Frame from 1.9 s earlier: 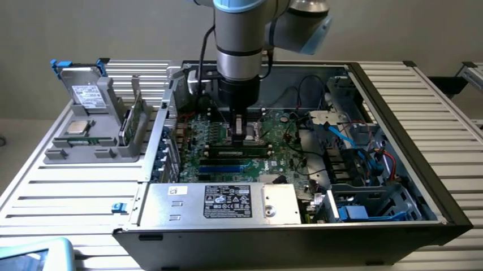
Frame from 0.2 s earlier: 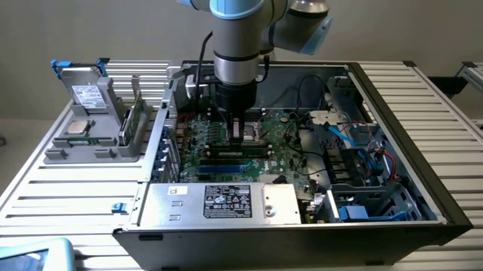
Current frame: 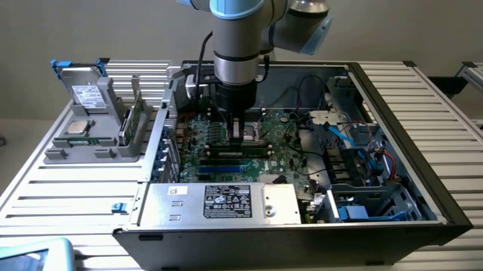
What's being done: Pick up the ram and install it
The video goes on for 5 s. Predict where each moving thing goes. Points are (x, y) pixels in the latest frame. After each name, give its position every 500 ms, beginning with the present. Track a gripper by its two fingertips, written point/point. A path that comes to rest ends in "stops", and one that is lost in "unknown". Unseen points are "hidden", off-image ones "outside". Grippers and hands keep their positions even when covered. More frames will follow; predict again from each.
gripper: (235, 148)/(235, 148) (236, 142)/(236, 142) stops

